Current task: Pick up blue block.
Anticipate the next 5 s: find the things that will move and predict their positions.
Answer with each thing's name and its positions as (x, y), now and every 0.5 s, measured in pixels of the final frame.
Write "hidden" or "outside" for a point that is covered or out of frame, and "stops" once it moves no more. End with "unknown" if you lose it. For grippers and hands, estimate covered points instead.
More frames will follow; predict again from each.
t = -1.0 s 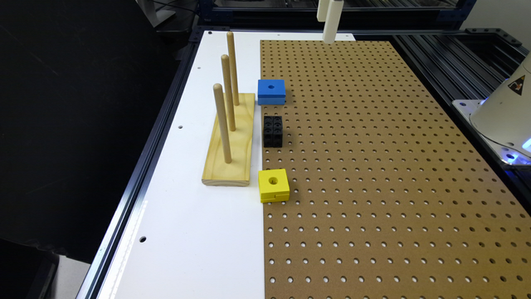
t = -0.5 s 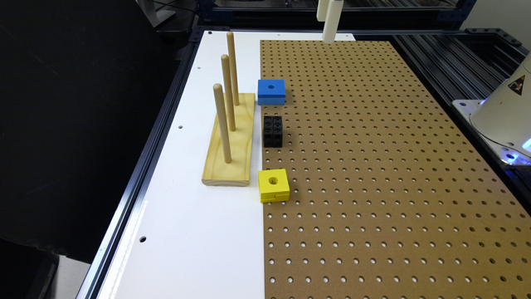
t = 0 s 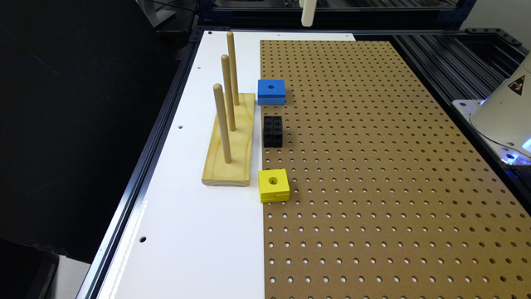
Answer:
gripper: (223, 56) (193, 67) (189, 66) (198, 81) (208, 92) (215, 98) (216, 103) (219, 105) (222, 106) (223, 107) (222, 120)

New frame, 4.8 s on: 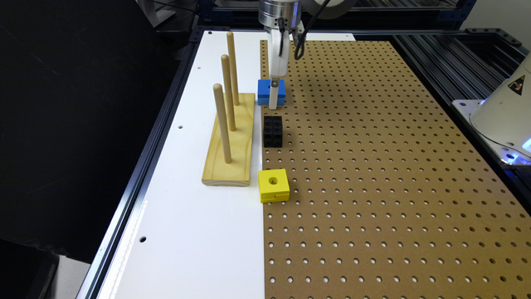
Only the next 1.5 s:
gripper: (223, 110) (222, 122) stops

